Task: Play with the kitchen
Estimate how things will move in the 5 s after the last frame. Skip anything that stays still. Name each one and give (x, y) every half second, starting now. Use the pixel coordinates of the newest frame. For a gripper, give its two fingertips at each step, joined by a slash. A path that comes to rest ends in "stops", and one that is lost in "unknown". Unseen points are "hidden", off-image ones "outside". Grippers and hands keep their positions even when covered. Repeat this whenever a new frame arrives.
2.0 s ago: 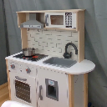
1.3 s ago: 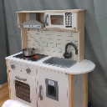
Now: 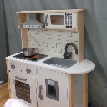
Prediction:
gripper: outside/(2, 80) outside/(2, 79) outside/(2, 79) outside/(3, 79) (0, 70)/(4, 80) (2, 70)/(5, 80) (4, 71)/(7, 80) (6, 72)/(9, 81) (9, 74)/(11, 83) (13, 76)/(14, 85) (17, 78)/(18, 86)

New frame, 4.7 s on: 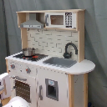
white oven door with window and gray handle: (23, 91) (23, 91) (23, 91) (23, 91) (23, 91) (23, 91) (23, 91) (23, 91) (22, 92) (20, 92) (19, 93)
gripper: (14, 77)/(15, 86) (18, 78)/(19, 86) (20, 75)/(20, 84) (21, 75)/(21, 84) (23, 76)/(23, 85) (24, 76)/(24, 85) (24, 75)/(24, 84) (24, 80)/(24, 80) (22, 80)/(22, 80) (19, 80)/(19, 80) (18, 81)/(18, 81)

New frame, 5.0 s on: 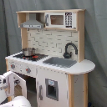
white oven door with window and gray handle: (19, 93) (16, 93) (14, 93) (12, 93) stops
gripper: (18, 81)/(18, 81) (15, 81)/(15, 81) (12, 81)/(12, 81) (10, 82)/(10, 82) (9, 77)/(10, 85) (7, 75)/(8, 84) (2, 74)/(3, 83) outside/(0, 79) outside outside outside

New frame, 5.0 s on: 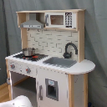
gripper: outside outside/(1, 65) (0, 54)/(3, 63) (4, 53)/(6, 62) (8, 55)/(9, 63) (12, 57)/(13, 65) (17, 61)/(17, 68) (19, 67)/(18, 74) (19, 73)/(18, 79) (21, 76)/(20, 81) (23, 77)/(23, 82)

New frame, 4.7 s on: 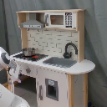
white oven door with window and gray handle: (12, 93) (12, 93) hidden hidden hidden hidden hidden (6, 93) (4, 92) (3, 92) hidden
gripper: (22, 76)/(21, 81) (24, 78)/(24, 83) (24, 80)/(25, 85) (22, 83)/(23, 88) (20, 84)/(21, 89) (20, 87)/(20, 87) (15, 90)/(15, 90) (9, 91)/(9, 91) (3, 90)/(3, 90) (1, 89)/(1, 89) (3, 87)/(3, 87)

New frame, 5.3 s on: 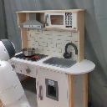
gripper: (4, 84)/(2, 90) (6, 81)/(3, 87) (7, 79)/(4, 84) (9, 77)/(6, 83) (11, 75)/(8, 81) (12, 73)/(9, 80) (14, 66)/(10, 72) (20, 59)/(16, 66) (25, 55)/(22, 61) (26, 51)/(24, 57) (25, 50)/(23, 56)

